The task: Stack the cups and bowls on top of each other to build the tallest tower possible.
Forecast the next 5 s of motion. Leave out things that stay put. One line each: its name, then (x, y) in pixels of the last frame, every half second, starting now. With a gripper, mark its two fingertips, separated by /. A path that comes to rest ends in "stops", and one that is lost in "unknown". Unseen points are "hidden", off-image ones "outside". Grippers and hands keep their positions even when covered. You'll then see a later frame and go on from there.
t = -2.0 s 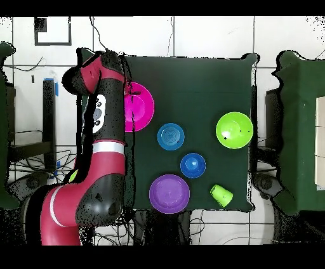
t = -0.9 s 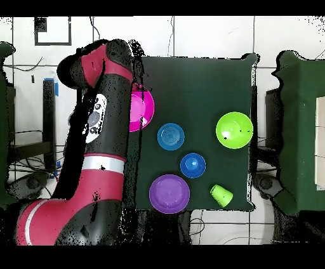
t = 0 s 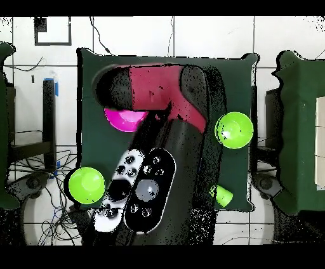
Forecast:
robot gripper: (134, 109)/(149, 109) (171, 144)/(186, 142) (170, 162)/(185, 159) (179, 167)/(193, 163) (188, 173)/(201, 167) (194, 175)/(206, 167) (202, 174)/(213, 166) (205, 173)/(215, 164) (192, 173)/(203, 166) (166, 177)/(177, 171) (161, 187)/(172, 181)

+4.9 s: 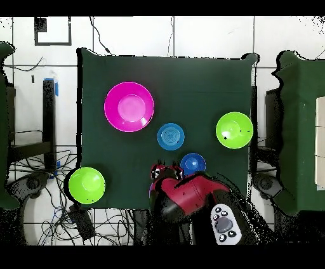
purple bowl: (169, 194) (169, 194) (169, 194) (169, 194) (169, 194) (169, 194) (169, 194) (172, 194) (174, 195) (176, 194) (178, 194)
robot gripper: (160, 185)/(171, 179) (165, 192)/(176, 186) (163, 195)/(174, 189) (154, 194)/(165, 188) (148, 193)/(159, 186) (148, 191)/(158, 186) (149, 192)/(156, 189) (153, 194)/(157, 192) (155, 195)/(158, 194) (156, 196)/(159, 195) (159, 193)/(162, 192)

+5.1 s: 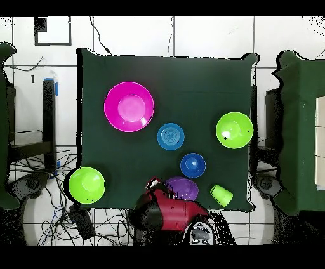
purple bowl: (179, 193) (182, 189) (182, 182) (178, 167) (174, 155) (159, 145) (152, 134) (150, 112) (150, 93) (139, 84) (119, 85)
robot gripper: (159, 193)/(162, 192) (162, 189)/(165, 188) (162, 181)/(166, 180) (159, 166)/(162, 165) (154, 153)/(157, 152) (143, 134)/(146, 136) (137, 122)/(140, 123) (134, 100)/(137, 102) (134, 82)/(137, 84) (123, 73)/(126, 75) (104, 74)/(106, 75)

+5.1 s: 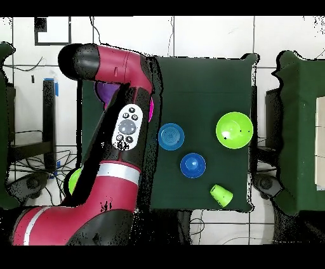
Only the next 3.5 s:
purple bowl: (115, 85) (111, 97) (114, 107) (120, 110) (126, 108) stops
robot gripper: (100, 74)/(102, 75) (96, 84)/(98, 86) (100, 94)/(103, 96) (105, 98)/(108, 99) (111, 97)/(114, 99) (110, 96)/(118, 101) (109, 95)/(120, 102) (109, 95)/(120, 103)

